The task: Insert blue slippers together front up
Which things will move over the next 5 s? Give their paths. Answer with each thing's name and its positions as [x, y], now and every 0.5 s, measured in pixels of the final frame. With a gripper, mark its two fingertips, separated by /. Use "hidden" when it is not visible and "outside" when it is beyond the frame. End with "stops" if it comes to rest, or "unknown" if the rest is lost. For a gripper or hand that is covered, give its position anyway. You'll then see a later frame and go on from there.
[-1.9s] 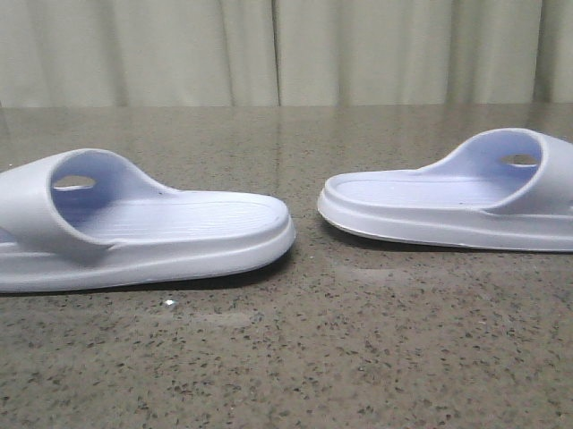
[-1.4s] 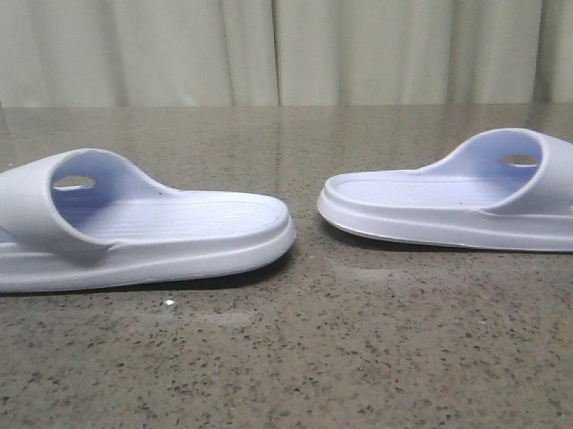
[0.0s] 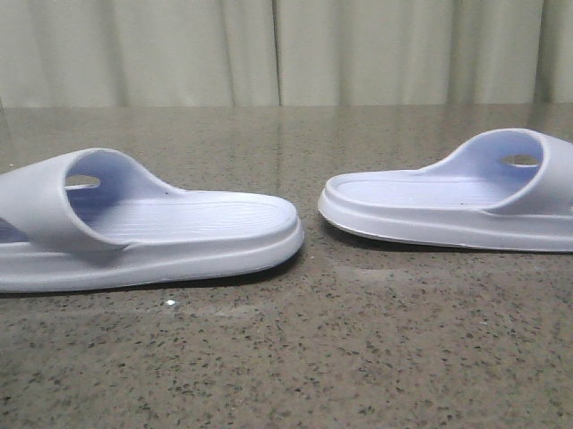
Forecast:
pale blue slipper: [135, 228] [139, 227] [142, 226] [146, 211] [153, 144] [159, 76] [163, 52] [164, 54] stops

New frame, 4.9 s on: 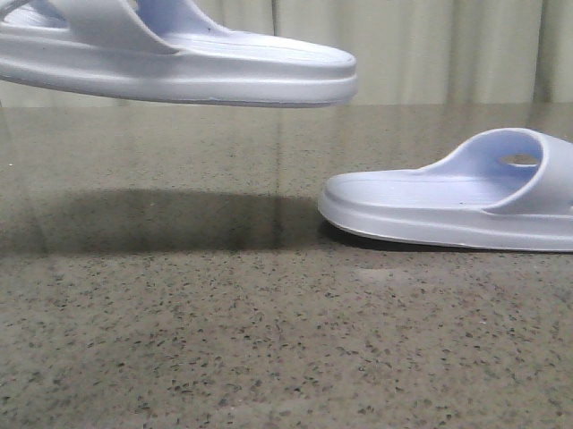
pale blue slipper: [163, 56] [161, 58] [159, 59] [159, 59] [158, 58] [158, 58] [158, 59] [161, 57] [164, 55] [171, 45] [181, 20]
pale blue slipper: [466, 197] [466, 197] [465, 196] [462, 190] [459, 185] [458, 178] [466, 168] hidden hidden hidden hidden

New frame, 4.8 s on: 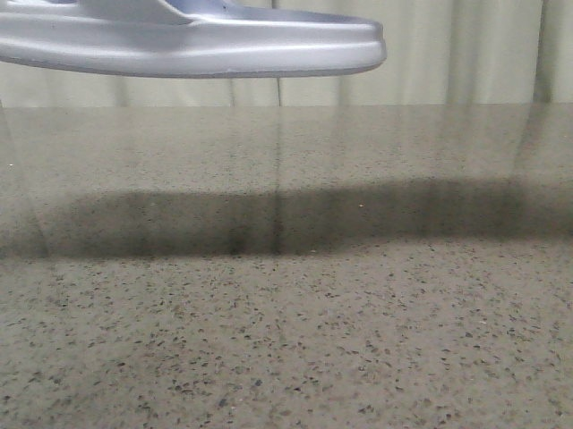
pale blue slipper: [179, 32] [184, 3] [178, 2] [173, 1] [174, 1] [184, 2] [189, 7] [179, 25] [166, 51] [179, 38] [198, 34]
pale blue slipper: hidden hidden hidden hidden hidden hidden hidden [255, 2] [284, 7] [316, 6] [328, 8]

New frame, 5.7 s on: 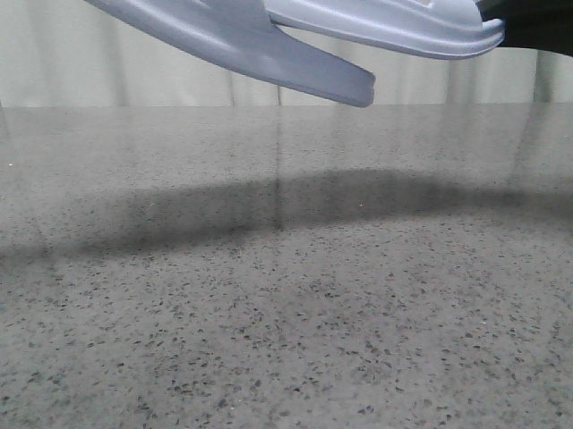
pale blue slipper: [224, 27] [197, 29] [197, 46] [224, 34] [267, 23] [285, 20] [288, 18] [282, 16] [289, 9] [257, 51] [217, 95]
pale blue slipper: [345, 11] [336, 7] [331, 13] [349, 11] [381, 13] [394, 13] [394, 12] [416, 5] [434, 1] hidden [358, 57]
left gripper: outside outside [58, 0]/[45, 18] outside outside outside outside outside outside [136, 45]/[115, 75] [117, 90]/[95, 131]
right gripper: [467, 14]/[473, 41] [466, 0]/[469, 16] [467, 0]/[471, 14] [471, 2]/[475, 22] [478, 16]/[482, 39] [476, 14]/[480, 38] [475, 14]/[478, 38] [497, 0]/[487, 61] [506, 0]/[492, 40] outside outside

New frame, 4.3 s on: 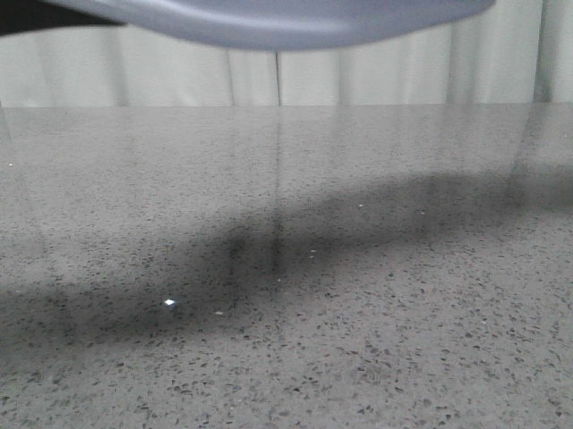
pale blue slipper: [286, 9] [217, 109] [217, 75] [228, 97] [243, 133] [247, 157] [248, 172] [247, 177] [247, 181] [244, 181] [242, 183]
pale blue slipper: hidden [354, 64] [365, 47] [361, 71] [354, 107] [358, 129] [358, 143] [354, 141] [350, 140] [348, 141] [343, 137]
left gripper: [148, 0]/[128, 20] [120, 105]/[99, 150] [113, 69]/[90, 106] [129, 92]/[104, 124] [151, 131]/[125, 159] [155, 156]/[129, 182] [155, 174]/[129, 200] [157, 174]/[130, 211] [162, 162]/[129, 220] [146, 147]/[119, 208] [131, 149]/[103, 201]

